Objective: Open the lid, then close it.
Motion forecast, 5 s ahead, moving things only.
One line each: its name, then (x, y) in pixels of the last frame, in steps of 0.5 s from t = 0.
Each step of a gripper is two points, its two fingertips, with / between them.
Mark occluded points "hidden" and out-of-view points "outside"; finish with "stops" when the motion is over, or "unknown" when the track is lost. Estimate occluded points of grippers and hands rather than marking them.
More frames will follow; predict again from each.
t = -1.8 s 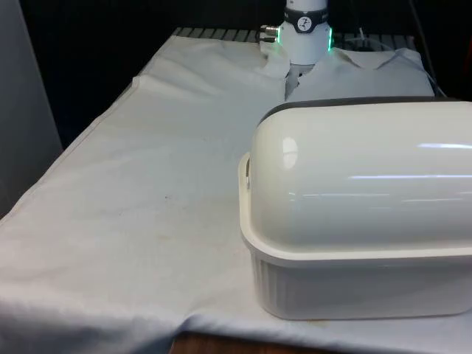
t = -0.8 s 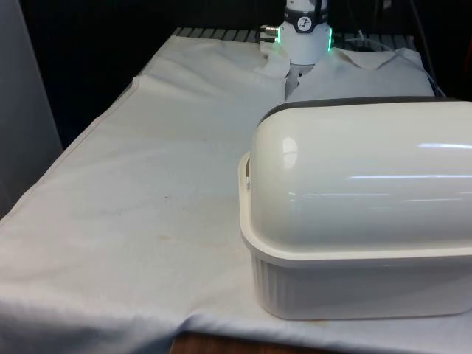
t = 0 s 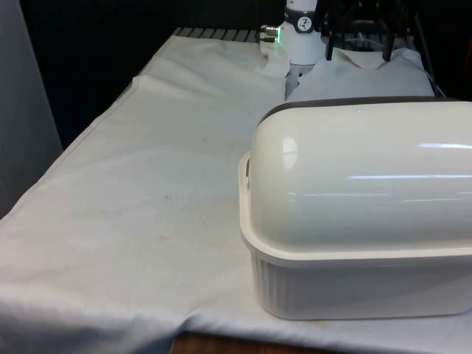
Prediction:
black two-finger gripper: (328, 58)/(386, 60) (324, 80)/(382, 81) (315, 99)/(372, 100) (311, 115)/(367, 116) (309, 129)/(365, 131) (309, 133)/(365, 134) (313, 134)/(364, 135) (328, 136)/(353, 137) (342, 137)/(349, 137) (355, 136)/(362, 136) (358, 138)/(365, 138)

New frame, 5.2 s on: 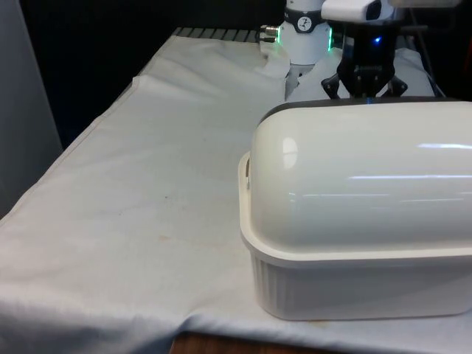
black two-finger gripper: (357, 139)/(364, 139) (356, 139)/(363, 139) (358, 135)/(365, 135) (361, 125)/(368, 125) (363, 118)/(370, 118) (366, 111)/(373, 111) (368, 106)/(376, 106) (371, 102)/(379, 102) (374, 90)/(382, 90) (377, 67)/(386, 67) (386, 35)/(393, 35)

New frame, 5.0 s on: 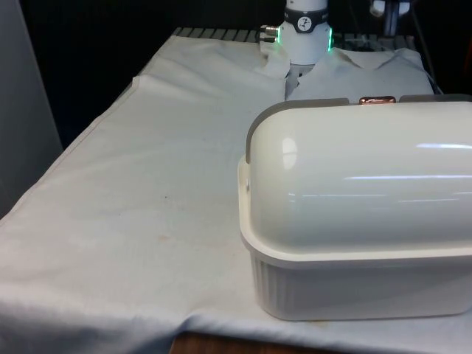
black two-finger gripper: (386, 35)/(393, 35) (383, 21)/(392, 21) (367, 18)/(407, 21) (351, 14)/(423, 20) (347, 40)/(434, 46) (341, 71)/(427, 77) (369, 86)/(394, 88) (375, 94)/(386, 95) (376, 101)/(384, 101) (378, 103)/(386, 103) (384, 107)/(392, 107)

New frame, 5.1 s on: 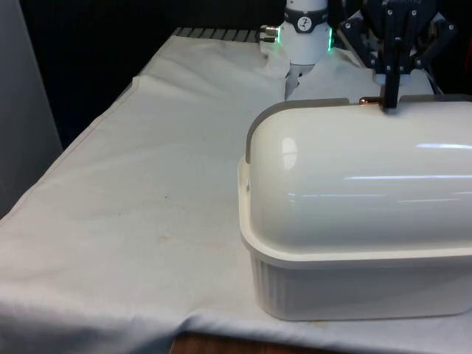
black two-finger gripper: (386, 108)/(393, 108) (386, 110)/(393, 110) (386, 105)/(394, 105) (387, 103)/(395, 103) (384, 105)/(391, 105) (379, 107)/(387, 107) (373, 108)/(381, 108) (370, 118)/(377, 118) (367, 107)/(373, 107) (359, 95)/(365, 95) (351, 87)/(357, 87)

